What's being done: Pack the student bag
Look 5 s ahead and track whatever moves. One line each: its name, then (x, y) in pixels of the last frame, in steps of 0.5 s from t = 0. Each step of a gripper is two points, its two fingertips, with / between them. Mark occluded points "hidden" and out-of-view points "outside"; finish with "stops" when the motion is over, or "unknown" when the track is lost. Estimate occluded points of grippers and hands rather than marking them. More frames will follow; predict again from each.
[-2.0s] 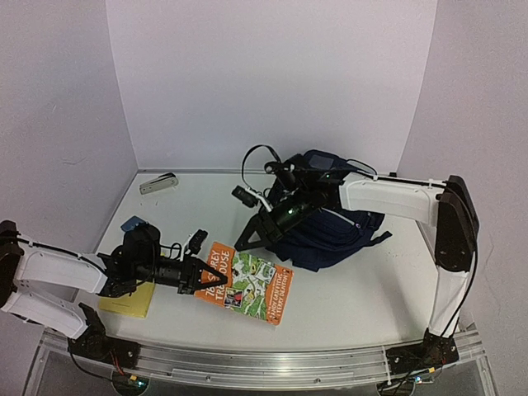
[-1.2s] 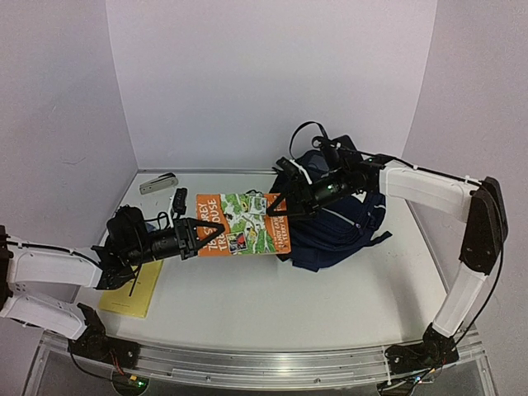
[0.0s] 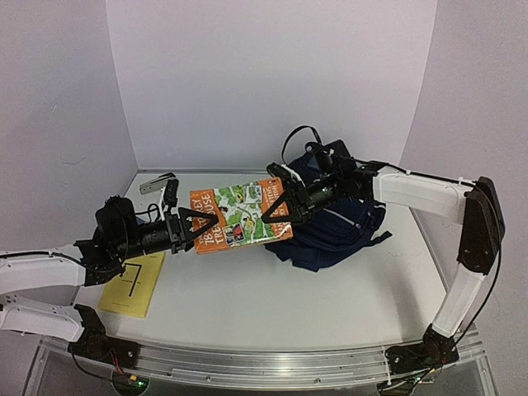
orange and green illustrated book: (241, 215) (243, 223) (230, 227) (212, 225) (209, 227) (214, 230) (215, 231) (219, 238) (229, 241) (250, 224) (256, 230)
navy blue backpack: (322, 213) (322, 213) (322, 213) (322, 213) (322, 213) (322, 213) (321, 213) (318, 214) (315, 215) (312, 216) (303, 222)
red-orange book with black lettering: hidden hidden hidden hidden hidden hidden hidden hidden (301, 215) (300, 217) (296, 227)
left gripper: (219, 219)/(219, 224) (227, 235)/(226, 240) (216, 237)/(215, 242) (202, 236)/(202, 242) (201, 237)/(200, 243) (206, 240)/(205, 246) (207, 241)/(205, 246) (210, 247)/(208, 253) (220, 249)/(218, 255) (239, 233)/(238, 238) (246, 237)/(244, 243)
right gripper: (262, 218)/(265, 223) (265, 224)/(269, 229) (268, 220)/(277, 225) (282, 241)/(295, 243) (285, 244)/(299, 248) (287, 240)/(301, 244) (295, 235)/(303, 239) (294, 224)/(299, 227) (292, 212)/(296, 214) (293, 204)/(297, 206) (285, 187)/(289, 190)

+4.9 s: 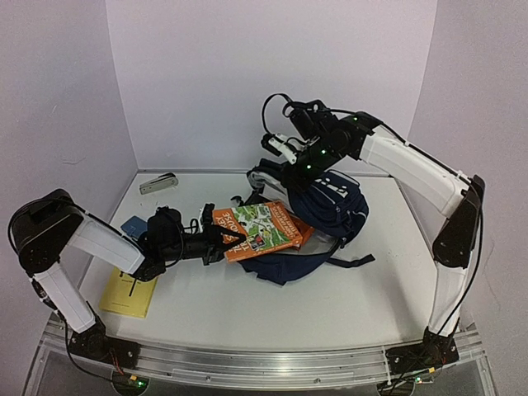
orange and green illustrated book: (257, 230) (256, 226) (252, 224) (254, 223) (262, 220) (271, 218) hidden hidden hidden hidden hidden
red-orange book with black lettering: (297, 226) (293, 230) (290, 231) (289, 231) (289, 232) (289, 233) (288, 232) (288, 231) (280, 226) (280, 230) (297, 241)
left gripper: (246, 238)/(244, 243) (246, 232)/(245, 237) (244, 232)/(243, 238) (249, 230)/(247, 236) (260, 224)/(259, 230) (271, 218)/(271, 224) (274, 217)/(273, 223) (276, 216)/(276, 222) (257, 218)/(246, 236) (229, 219)/(211, 237) (235, 221)/(229, 227)
right gripper: (285, 186)/(290, 188) (280, 199)/(284, 201) (279, 198)/(283, 200) (278, 194)/(282, 197) (276, 195)/(280, 198) (273, 196)/(277, 199) (271, 198)/(275, 201) (269, 200)/(273, 203) (258, 202)/(262, 204) (276, 234)/(281, 236) (312, 249)/(316, 251)

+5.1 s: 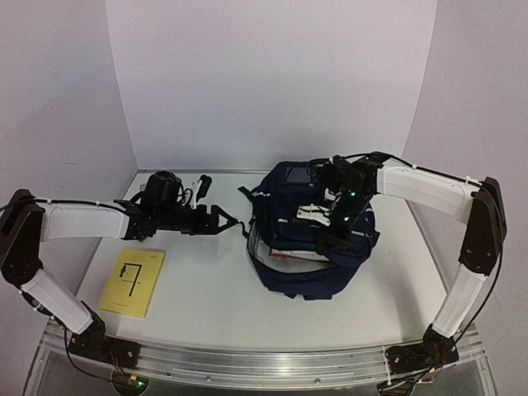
navy blue backpack: (311, 229) (315, 236) (319, 241) (320, 243) (319, 243) (316, 242) (313, 239) (310, 237) (306, 238) stops
red-orange book with black lettering: (302, 243) (308, 252) (312, 257) (313, 259) (313, 260) (311, 262) hidden hidden hidden hidden hidden
left gripper: (238, 221)/(237, 224) (248, 236)/(246, 240) (254, 246)/(252, 249) (258, 245)/(257, 249) (263, 246)/(261, 249) (262, 260)/(261, 262) (256, 260)/(255, 263) (250, 260)/(249, 263) (245, 258)/(244, 262) (253, 269)/(250, 272) (248, 264)/(245, 267)
right gripper: (320, 251)/(324, 252) (334, 262)/(338, 264) (342, 269)/(346, 271) (342, 271)/(346, 273) (340, 272)/(344, 274) (329, 274)/(334, 275) (303, 261)/(312, 261) (275, 247)/(288, 248) (244, 233)/(250, 237) (246, 236)/(251, 239) (253, 232)/(257, 234)

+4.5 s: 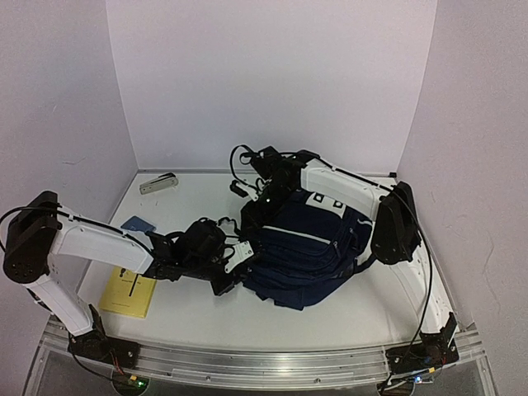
navy blue backpack: (305, 239) (304, 237) (303, 234) (301, 231) (299, 227) (297, 224) (296, 222) (297, 221) (299, 223) (294, 218) (288, 210)
left gripper: (253, 270)/(251, 273) (247, 263)/(245, 266) (241, 256)/(239, 260) (243, 254)/(241, 258) (266, 264)/(264, 267) (290, 274)/(287, 277) (312, 290)/(306, 289) (324, 301)/(313, 299) (302, 253)/(283, 283) (293, 254)/(287, 266) (281, 235)/(272, 254)
right gripper: (246, 237)/(251, 239) (253, 232)/(258, 234) (260, 227)/(265, 229) (265, 222)/(269, 225) (262, 221)/(266, 224) (260, 220)/(264, 223) (261, 217)/(265, 220) (276, 218)/(282, 221) (331, 242)/(339, 244) (328, 243)/(336, 245) (322, 232)/(332, 238)

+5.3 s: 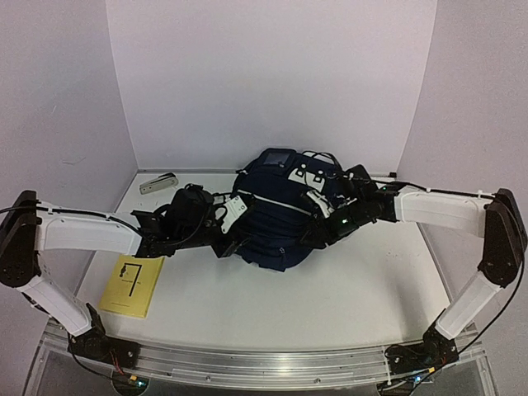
left gripper: (255, 228)/(250, 240) (249, 227)/(245, 238) (251, 230)/(246, 241) (271, 230)/(262, 248) (293, 236)/(283, 250) (301, 243)/(294, 250) (303, 242)/(298, 248) (300, 239)/(295, 246) stops
right gripper: (301, 240)/(313, 247) (286, 250)/(296, 259) (280, 253)/(289, 264) (284, 252)/(293, 263) (290, 252)/(297, 260) (296, 253)/(301, 258) (301, 253)/(305, 257) (305, 258)/(309, 261) (300, 264)/(305, 267) (295, 260)/(300, 263) (297, 257)/(301, 261)

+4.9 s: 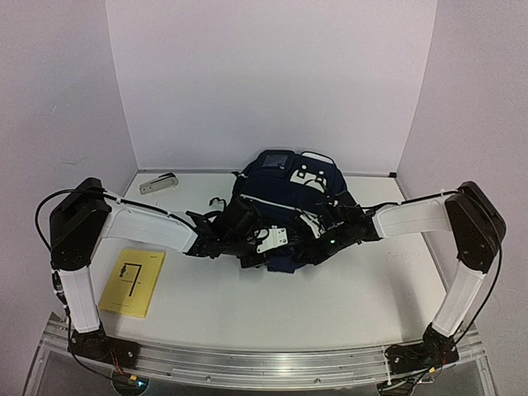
navy blue backpack: (288, 210) (287, 210) (285, 212) (283, 218) (282, 222) (280, 224) (280, 224) (280, 224) (281, 225) (285, 224) (290, 224)
left gripper: (298, 238)/(294, 245) (292, 237)/(288, 244) (282, 239)/(278, 246) (284, 248)/(279, 255) (263, 244)/(256, 255) (237, 233)/(230, 247) (238, 229)/(230, 244) (246, 234)/(234, 248) (253, 242)/(239, 255) (262, 247)/(248, 262) (268, 246)/(255, 263)
right gripper: (294, 258)/(298, 262) (315, 251)/(318, 254) (333, 243)/(336, 247) (339, 238)/(344, 242) (338, 219)/(345, 225) (337, 202)/(346, 209) (334, 218)/(343, 224) (330, 226)/(338, 230) (335, 218)/(340, 222) (333, 231)/(338, 234) (332, 239)/(337, 242)

